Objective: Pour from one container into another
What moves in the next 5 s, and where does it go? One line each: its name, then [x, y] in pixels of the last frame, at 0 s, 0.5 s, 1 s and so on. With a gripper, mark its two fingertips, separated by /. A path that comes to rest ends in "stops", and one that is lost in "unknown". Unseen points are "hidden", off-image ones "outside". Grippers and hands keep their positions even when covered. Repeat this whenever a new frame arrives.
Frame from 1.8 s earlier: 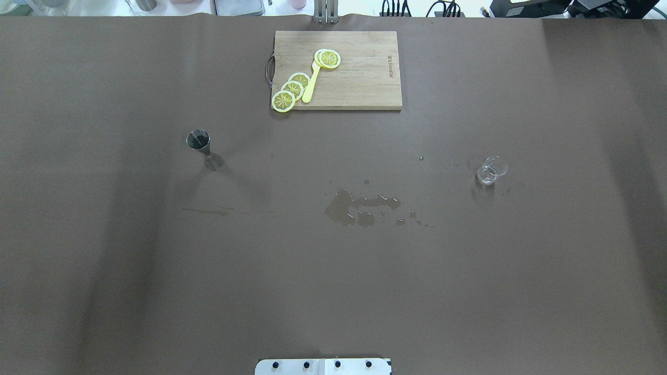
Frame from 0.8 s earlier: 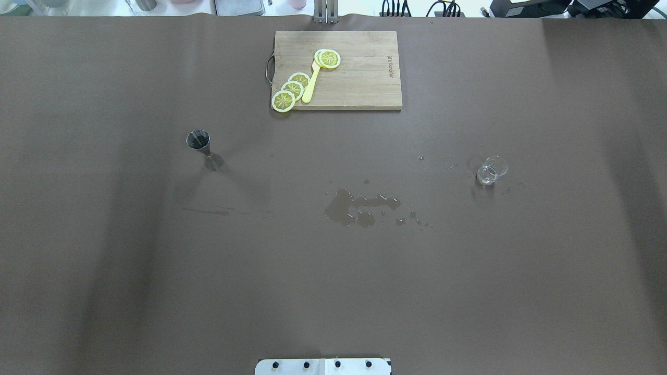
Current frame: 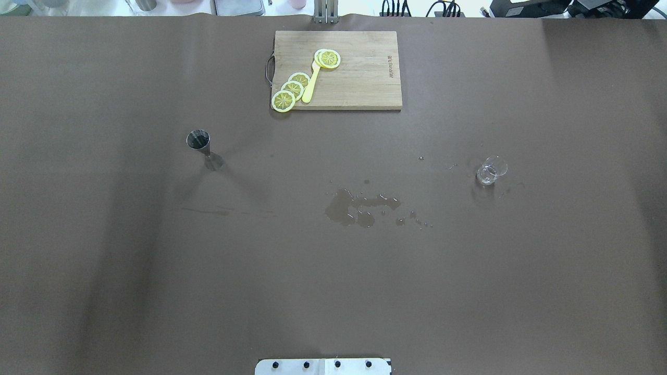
robot's left gripper: outside outside outside outside outside outside outside outside outside outside/[28, 87] [77, 131]/[117, 107]
robot's right gripper: outside outside outside outside [655, 162]/outside [612, 177]/[622, 149] [579, 178]/[585, 145] [552, 181]/[556, 145] [539, 191]/[541, 154] [529, 196]/[528, 160] [522, 194]/[520, 159]

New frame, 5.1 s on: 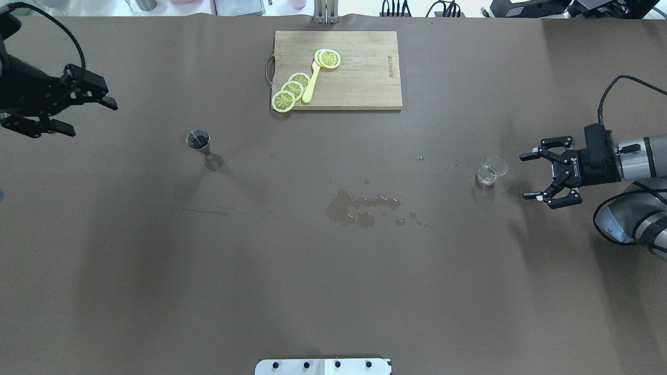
robot's left gripper: [93, 138]/[134, 117] [152, 172]/[194, 160] [174, 183]/[217, 178] [171, 177]/[215, 174] [179, 176]/[221, 174] [179, 176]/[220, 174] [189, 167]/[228, 164] [193, 157]/[231, 153] [188, 151]/[226, 147] stops
robot's right gripper: [521, 193]/[519, 158] [522, 187]/[521, 152] [522, 183]/[522, 147] [522, 174]/[524, 138] [516, 172]/[519, 137] [499, 180]/[502, 146] [495, 184]/[498, 151] [491, 187]/[494, 155] stops

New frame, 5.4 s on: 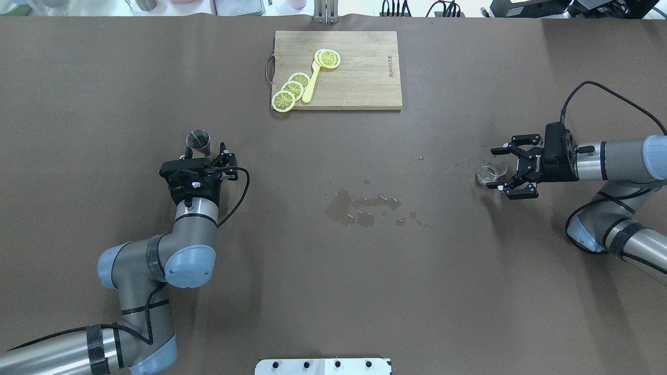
steel jigger: [205, 150] [205, 150] [205, 150] [206, 148] [207, 138] [205, 123] [224, 103] [245, 93] [260, 99] [272, 108] [291, 121]
clear glass measuring cup: [491, 171] [491, 171] [492, 169] [493, 164] [499, 140] [494, 122] [497, 105] [511, 97] [531, 102] [538, 105] [541, 106]
robot's left gripper: [192, 147]/[222, 144] [195, 146]/[220, 143] [197, 146]/[218, 144] [202, 146]/[219, 144] [208, 138]/[217, 137] [206, 120]/[215, 120] [221, 101]/[231, 103] [250, 93]/[259, 97] [264, 101]/[272, 105] [272, 108]/[280, 114] [298, 127]/[305, 133]
robot's right gripper: [487, 183]/[491, 152] [485, 183]/[490, 153] [484, 180]/[488, 156] [482, 174]/[484, 157] [489, 152]/[491, 134] [482, 133]/[484, 114] [483, 119]/[485, 99] [501, 113]/[503, 92] [523, 116]/[525, 96] [526, 120]/[528, 100] [528, 120]/[529, 100]

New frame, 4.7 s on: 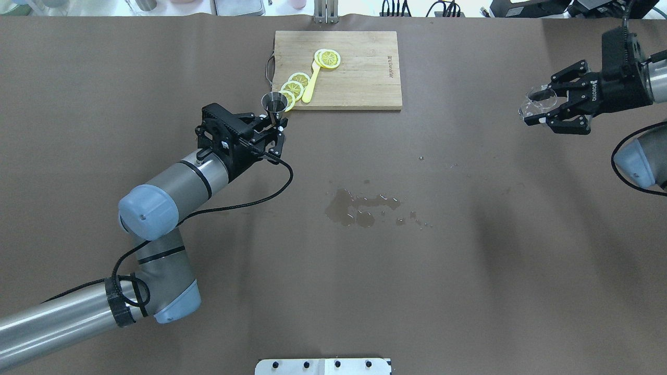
steel jigger: [276, 113] [302, 128] [336, 141] [368, 158] [375, 189] [371, 195] stops
clear glass measuring cup: [539, 105] [543, 106] [561, 117] [560, 115] [537, 119] [497, 145] [473, 157] [452, 159] [437, 169] stops
robot's left gripper: [280, 115]/[288, 120] [313, 136]/[320, 142] [350, 145]/[356, 153] [374, 161]/[380, 170] [379, 191]/[384, 200] [377, 196]/[381, 205] stops
robot's right gripper: [526, 120]/[528, 100] [533, 124]/[535, 104] [550, 133]/[551, 113] [549, 131]/[550, 110] [527, 134]/[527, 111] [487, 170]/[488, 144] [466, 181]/[467, 155] [447, 185]/[447, 159] [439, 195]/[437, 169] stops

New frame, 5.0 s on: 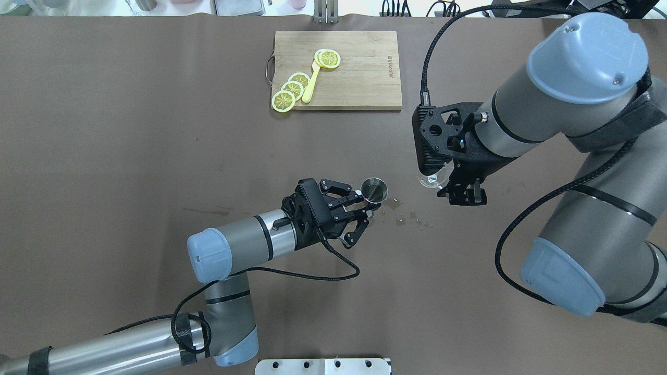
clear glass measuring cup: [436, 172] [433, 172] [433, 173] [424, 174] [417, 180] [420, 183] [416, 188] [412, 190] [408, 191] [403, 191] hidden
robot's right gripper: [443, 194]/[439, 169] [440, 194]/[436, 168] [442, 196]/[438, 170] [432, 199]/[428, 174] [429, 201]/[426, 176] [433, 205]/[430, 180] [434, 209]/[431, 184] [423, 208]/[421, 183] [424, 209]/[421, 184] [424, 208]/[422, 183] [417, 204]/[416, 180]

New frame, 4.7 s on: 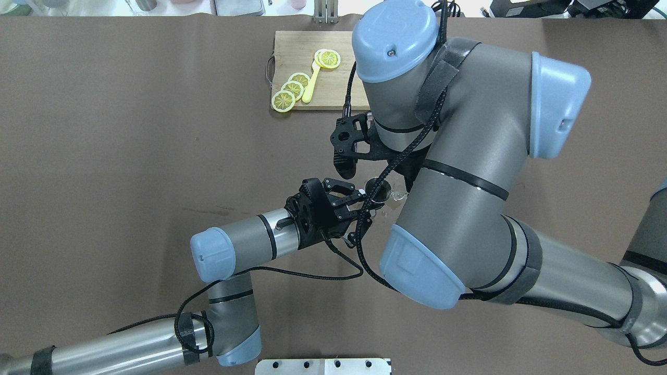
steel jigger: [375, 195] [375, 195] [375, 195] hidden hidden hidden hidden [375, 195] [372, 192] [357, 179] [316, 154]
clear glass measuring cup: [401, 192] hidden hidden hidden hidden hidden hidden hidden [414, 167] [440, 138] [449, 112]
robot's left gripper: [380, 195]/[384, 204] [380, 195]/[385, 204] [380, 195]/[385, 204] [380, 195]/[385, 204] [380, 195]/[385, 204] [380, 195]/[384, 204] [379, 195]/[384, 204] [379, 195]/[384, 204] [377, 194]/[382, 203] [362, 179]/[367, 188] [317, 131]/[323, 139]
robot's right gripper: [421, 207]/[419, 182] [416, 203]/[415, 178] [414, 200]/[414, 175] [418, 198]/[417, 174] [419, 200]/[419, 176] [416, 200]/[416, 176] [407, 201]/[407, 176] [406, 201]/[405, 176] [425, 192]/[423, 167] [455, 157]/[454, 134] [469, 111]/[468, 91]

